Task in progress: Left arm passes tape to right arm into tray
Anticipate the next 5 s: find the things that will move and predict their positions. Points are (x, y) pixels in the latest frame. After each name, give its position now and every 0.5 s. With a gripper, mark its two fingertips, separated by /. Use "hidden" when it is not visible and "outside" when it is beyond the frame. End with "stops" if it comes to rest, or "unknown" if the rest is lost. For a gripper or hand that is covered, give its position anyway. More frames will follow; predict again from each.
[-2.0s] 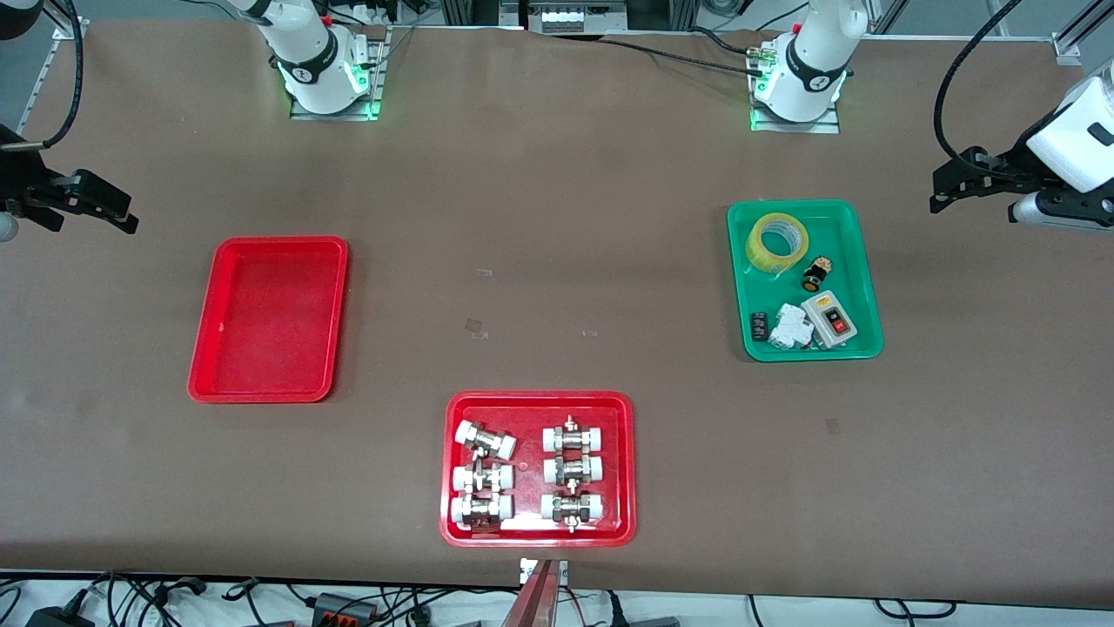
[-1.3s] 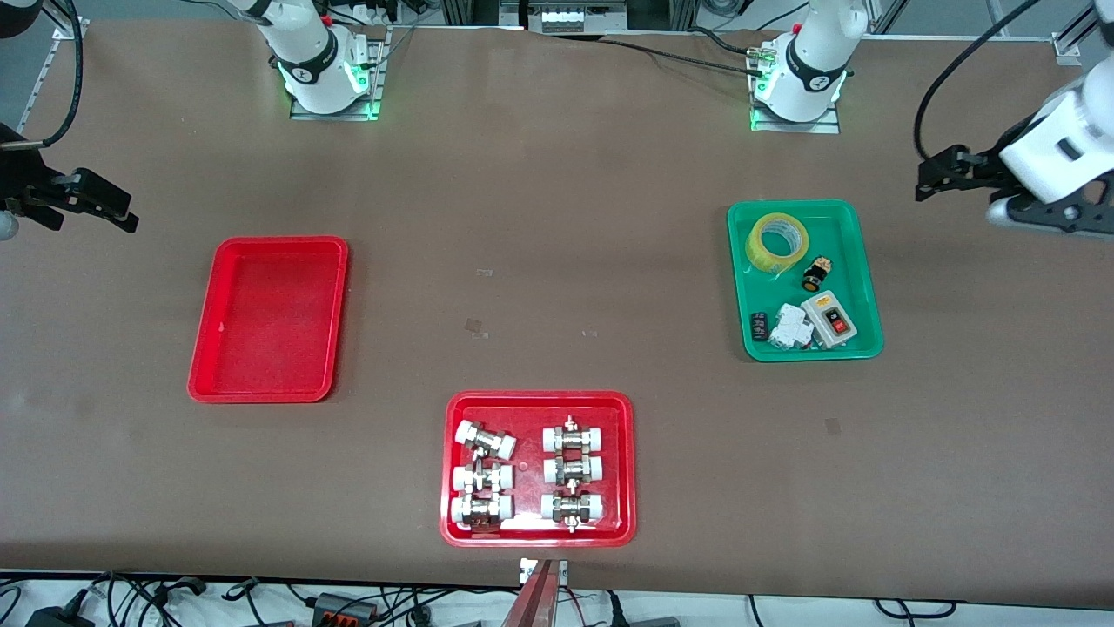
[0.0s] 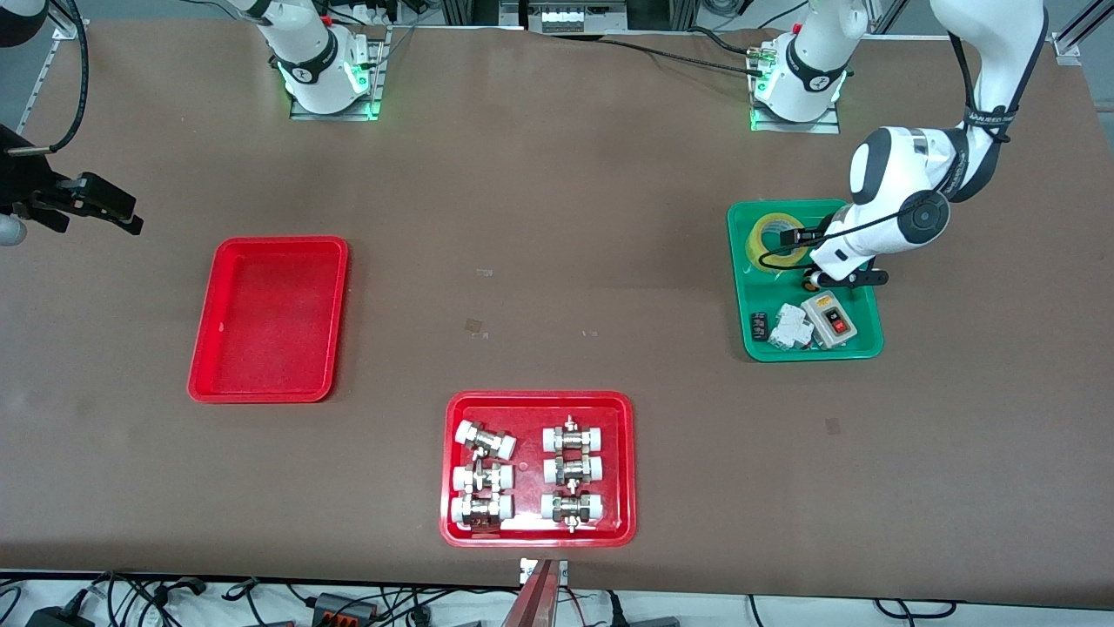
yellow tape roll: (776, 242) (775, 241) (773, 240) (769, 238) (754, 232) (664, 181) (565, 150) (574, 169) (587, 174) stops
robot's left gripper: (786, 242)/(829, 240) (789, 241)/(817, 239) (789, 238)/(801, 237) (789, 237)/(799, 236) (797, 243)/(808, 243) (696, 182)/(707, 183) (586, 146)/(599, 146) (600, 164)/(612, 164) (611, 172)/(623, 173) stops
robot's right gripper: (66, 225)/(135, 228) (66, 225)/(135, 228) (66, 225)/(136, 228) (67, 225)/(136, 228) (69, 226)/(138, 228) (134, 247)/(193, 246) (272, 259)/(318, 246) (414, 230)/(453, 198) (498, 205)/(544, 178) (539, 193)/(587, 170) (540, 191)/(587, 169)

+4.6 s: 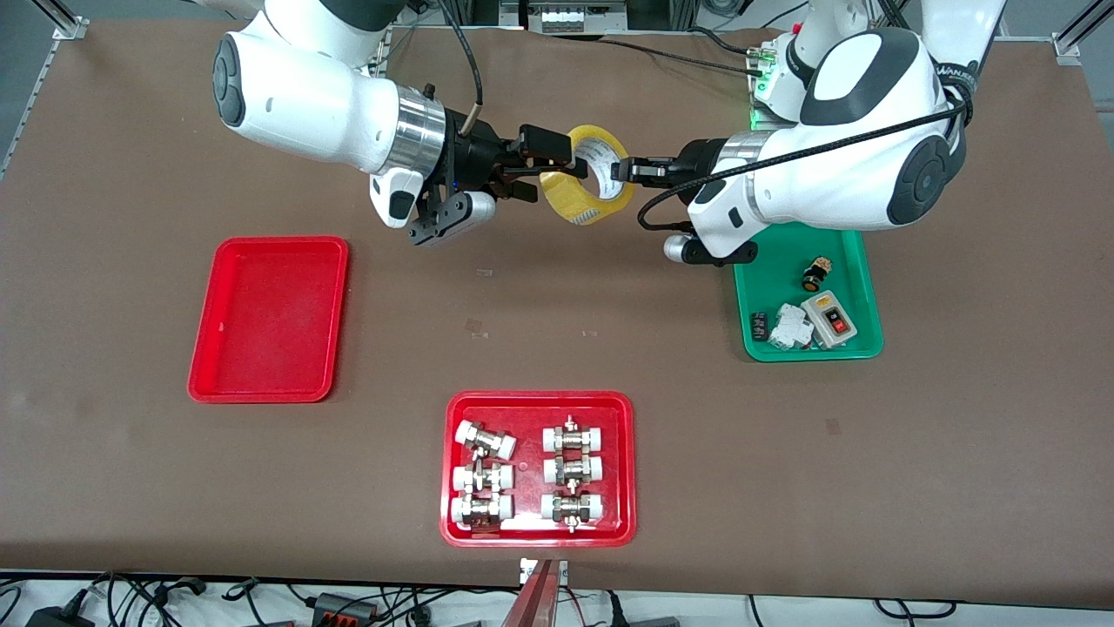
yellow tape roll: (587, 174) (587, 174) (587, 174) (587, 174) (585, 172) (580, 174) (518, 206) (410, 259) (302, 312) (291, 311) (282, 308)
robot's left gripper: (611, 172)/(623, 173) (611, 171)/(623, 173) (611, 171)/(623, 173) (611, 171)/(623, 173) (609, 169)/(620, 171) (607, 168)/(627, 170) (677, 175)/(726, 178) (806, 200)/(861, 214) (877, 206)/(943, 222) (918, 217)/(986, 230) (932, 221)/(1002, 232)
robot's right gripper: (540, 194)/(588, 171) (539, 189)/(587, 167) (535, 182)/(583, 161) (534, 180)/(582, 160) (549, 169)/(576, 157) (546, 170)/(573, 159) (535, 183)/(562, 174) (388, 296)/(405, 301) (272, 307)/(282, 310) (255, 302)/(262, 299) (247, 305)/(255, 301)

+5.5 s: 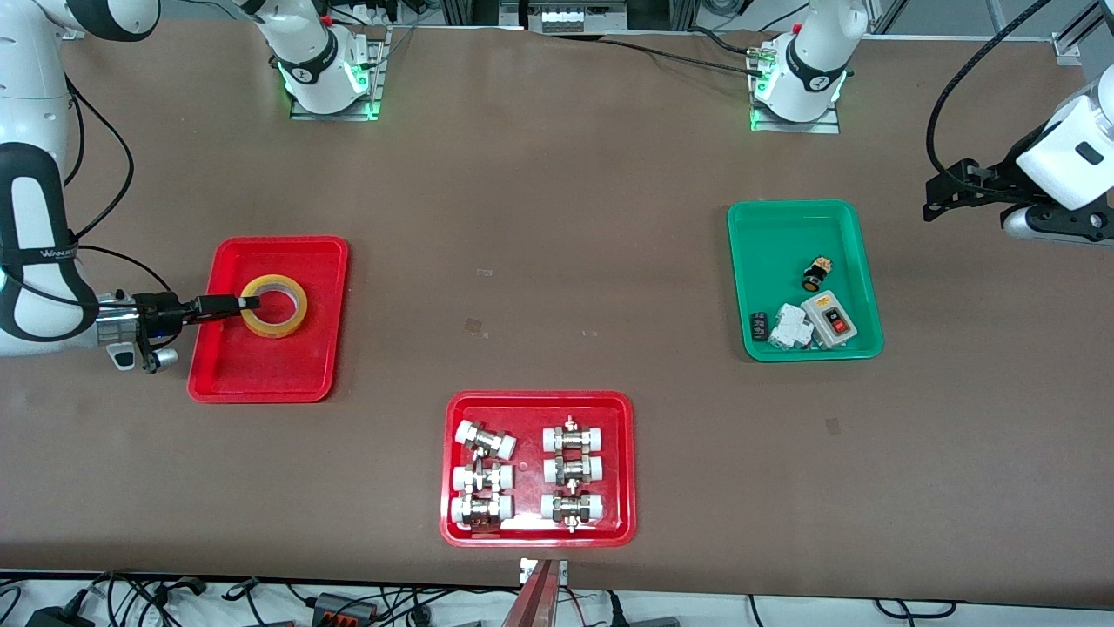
robot's right gripper: (247, 308)/(257, 301) (238, 319)/(261, 307) (198, 328)/(233, 310) (152, 298)/(206, 295) (82, 293)/(149, 294) (45, 322)/(117, 325) (40, 297)/(112, 299) (69, 263)/(137, 264) (69, 244)/(138, 245) stops

